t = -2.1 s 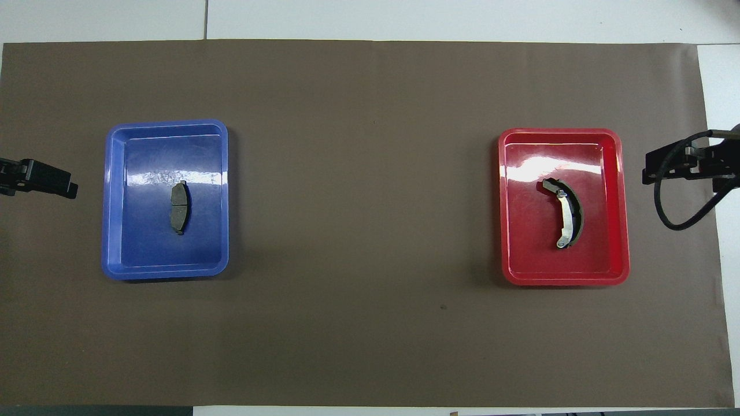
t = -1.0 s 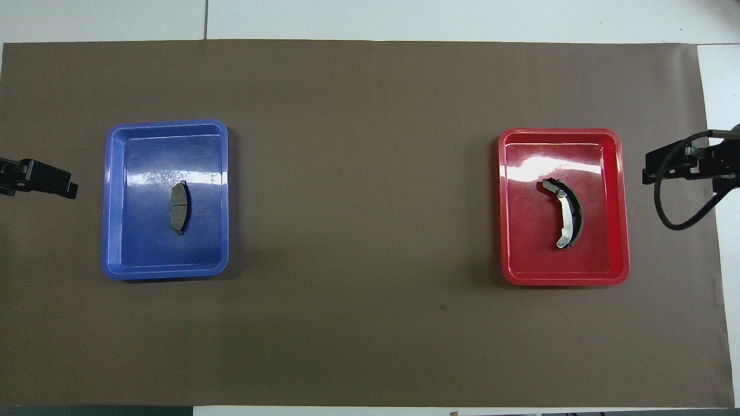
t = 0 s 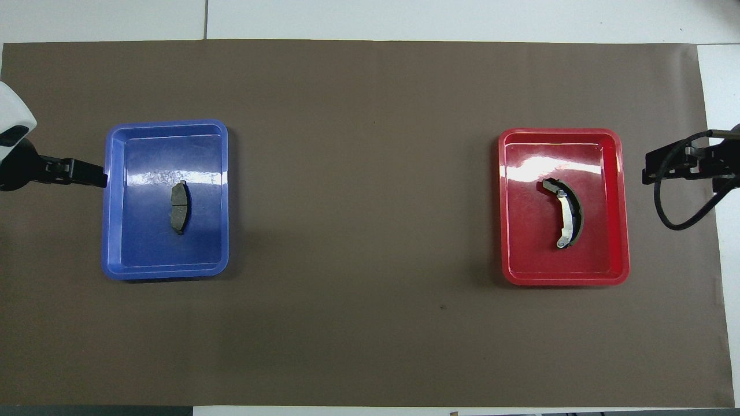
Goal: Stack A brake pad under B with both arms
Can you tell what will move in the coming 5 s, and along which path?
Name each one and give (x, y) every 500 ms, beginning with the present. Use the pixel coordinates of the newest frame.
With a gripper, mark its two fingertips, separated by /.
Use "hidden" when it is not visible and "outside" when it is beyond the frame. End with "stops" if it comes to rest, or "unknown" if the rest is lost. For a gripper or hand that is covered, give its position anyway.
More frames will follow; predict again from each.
flat dark brake pad: (179, 207) (179, 207) (179, 207) (186, 197) (249, 197) (324, 208) (358, 217) stops
curved brake shoe: (564, 213) (564, 213) (564, 213) (564, 213) (564, 213) (564, 213) (564, 213) (564, 213) (556, 206) (528, 197) (442, 201)
robot's left gripper: (101, 178)/(49, 176) (175, 198)/(134, 194) (190, 211)/(156, 208) (180, 199)/(163, 199) (258, 193)/(240, 195) (350, 211)/(333, 211) (373, 211)/(338, 211) (292, 176)/(250, 180) (152, 168)/(102, 166) (56, 181)/outside (59, 187)/(2, 183)
robot's right gripper: (716, 183)/(649, 176) (716, 183)/(649, 176) (716, 183)/(649, 176) (715, 184)/(648, 177) (673, 183)/(615, 179) (616, 188)/(569, 191) (598, 202)/(557, 208) (589, 207)/(556, 212) (580, 210)/(562, 212) (538, 193)/(517, 194) (451, 203)/(431, 203)

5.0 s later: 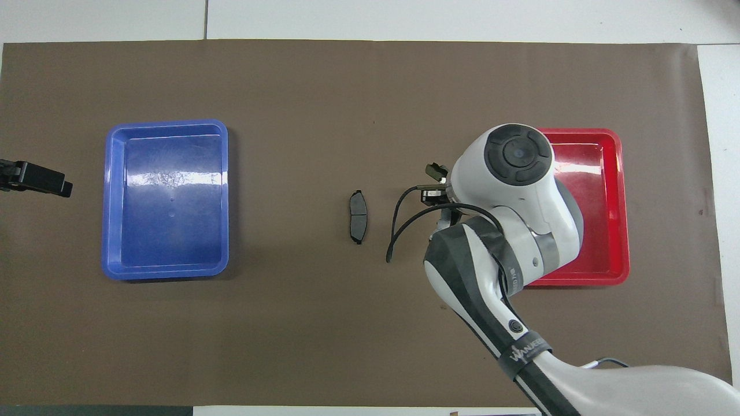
curved brake shoe: (449, 201) (368, 206) hidden hidden hidden (362, 222) stops
robot's right gripper: (459, 203)/(438, 202) (386, 208)/(367, 206) (381, 217)/(363, 216) (378, 219)/(360, 218) (383, 221)/(357, 221) (409, 199)/(366, 195) (545, 156)/(495, 147) (651, 181)/(592, 170) (731, 202)/(666, 190) (724, 188)/(660, 175) (723, 195)/(658, 183)

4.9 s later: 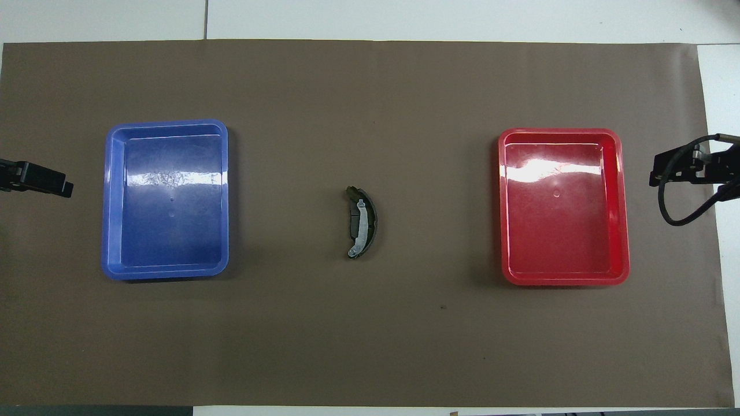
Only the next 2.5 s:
robot's right gripper: (721, 194)/(656, 181) (720, 188)/(651, 178) (704, 182)/(636, 176) (707, 181)/(639, 176) stops

